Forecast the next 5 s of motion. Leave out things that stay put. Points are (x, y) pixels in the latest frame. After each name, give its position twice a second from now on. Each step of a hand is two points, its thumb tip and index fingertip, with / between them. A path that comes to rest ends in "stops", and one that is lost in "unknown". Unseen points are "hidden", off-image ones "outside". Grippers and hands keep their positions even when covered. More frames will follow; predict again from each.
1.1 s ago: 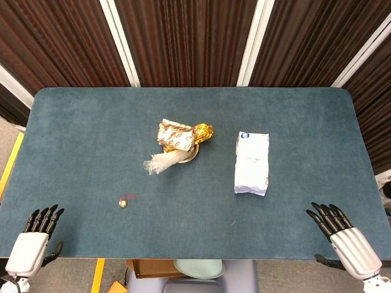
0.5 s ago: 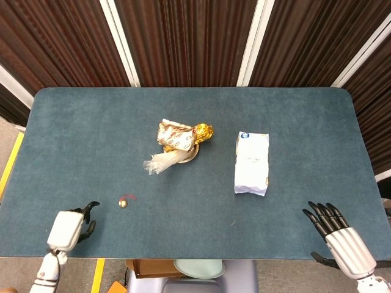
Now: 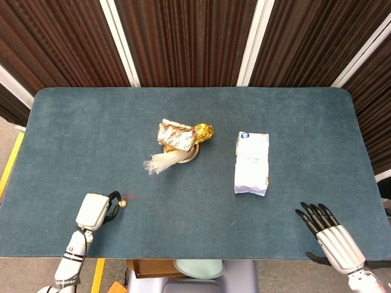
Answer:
small gold bell with red string: (123, 203) (123, 203) (123, 203) (124, 203) (124, 203) (124, 203) (124, 203) (124, 203) (124, 203) (123, 201) (120, 195)
left robot hand: (119, 205)/(120, 200) (122, 205)/(124, 199) (123, 205)/(125, 199) (122, 204)/(124, 200) (121, 204)/(123, 201) (121, 204)/(122, 200) (122, 204)/(123, 200) (122, 204)/(123, 200) (122, 203)/(123, 200) (120, 201)/(121, 198) (118, 196)/(118, 192)

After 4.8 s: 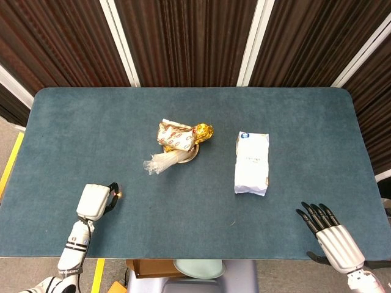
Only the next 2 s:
small gold bell with red string: (119, 195) (122, 195) (124, 199) stops
left robot hand: (117, 196)/(117, 192) (119, 196)/(120, 193) (122, 200)/(122, 196) (123, 203)/(126, 194) (107, 215)/(113, 194)

